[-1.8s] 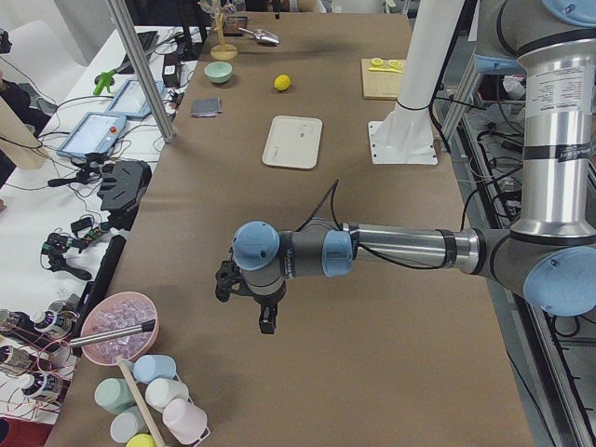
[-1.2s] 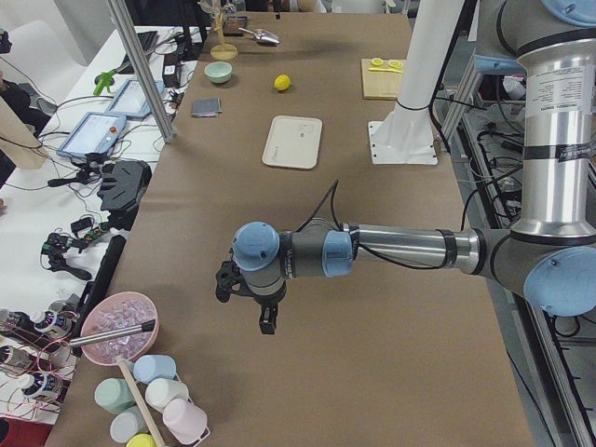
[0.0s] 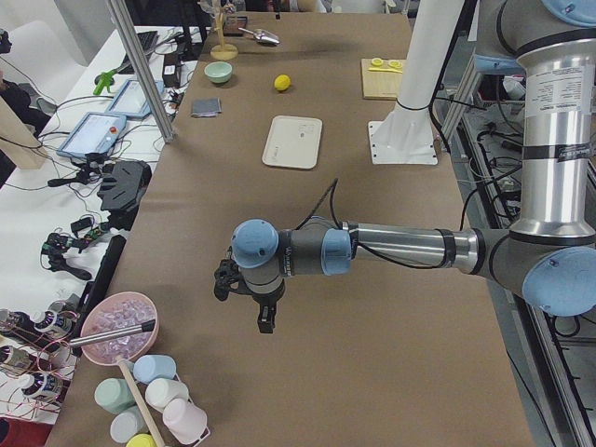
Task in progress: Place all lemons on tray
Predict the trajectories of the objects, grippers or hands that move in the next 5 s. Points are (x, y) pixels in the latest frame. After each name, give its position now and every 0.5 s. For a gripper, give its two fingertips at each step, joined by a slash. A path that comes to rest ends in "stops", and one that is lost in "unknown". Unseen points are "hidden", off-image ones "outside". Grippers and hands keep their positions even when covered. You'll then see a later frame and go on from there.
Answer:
green lemon: hidden hidden hidden hidden (277, 238) (277, 238) (277, 238) (278, 238) (280, 235) (275, 204) (270, 169)
left gripper: (265, 332)/(267, 327) (266, 329)/(268, 323) (264, 299)/(266, 293) (262, 267)/(263, 261) (261, 242)/(262, 236) (268, 244)/(270, 237) (272, 247)/(275, 239) (272, 249)/(275, 239) (274, 244)/(278, 234) (269, 213)/(274, 204) (263, 179)/(269, 170)
right gripper: (277, 19)/(278, 19) (277, 19)/(278, 19) (276, 19)/(278, 19) (275, 19)/(278, 19) (274, 21)/(277, 21) (274, 30)/(276, 29) (272, 41)/(275, 40) (271, 54)/(273, 53) (270, 72)/(272, 68) (274, 79)/(276, 74) (278, 84)/(281, 79)

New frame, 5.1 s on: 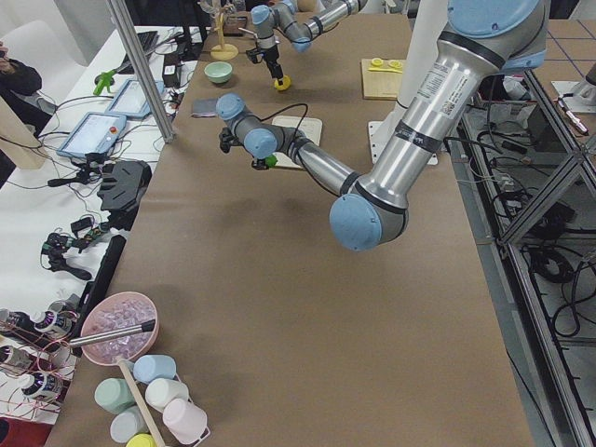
green lemon: (268, 160) (277, 153) (287, 146) (291, 146) stops
yellow lemon: (282, 83) (282, 83) (282, 83) (281, 82) (279, 82) (274, 83) (273, 87) (279, 98) (288, 109) (293, 118) (294, 124)
left gripper: (262, 170)/(267, 161) (272, 161)/(277, 153) (282, 153)/(286, 146) (285, 152)/(290, 144) (280, 156)/(285, 148) (261, 158)/(266, 150) (243, 172)/(251, 160) (234, 212)/(249, 192) (248, 266)/(260, 240) (261, 304)/(269, 283) (274, 332)/(276, 324)
right gripper: (279, 86)/(282, 80) (282, 86)/(281, 80) (284, 86)/(279, 81) (285, 86)/(278, 81) (284, 86)/(275, 80) (280, 87)/(270, 81) (279, 91)/(267, 85) (286, 101)/(272, 96) (296, 112)/(281, 107) (301, 118)/(285, 115) (303, 121)/(287, 120)

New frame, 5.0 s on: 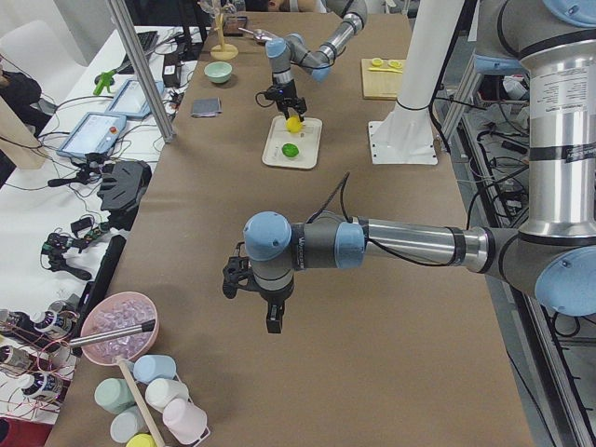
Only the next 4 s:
left gripper: (274, 332)/(276, 324) (269, 333)/(271, 325) (264, 333)/(266, 326) stops
right gripper: (303, 121)/(287, 120) (292, 104)/(277, 102) (281, 87)/(268, 84) (273, 69)/(263, 65) (275, 50)/(269, 48) (278, 36)/(276, 35) (284, 27)/(281, 27) (286, 24)/(284, 24) (287, 22)/(285, 22)

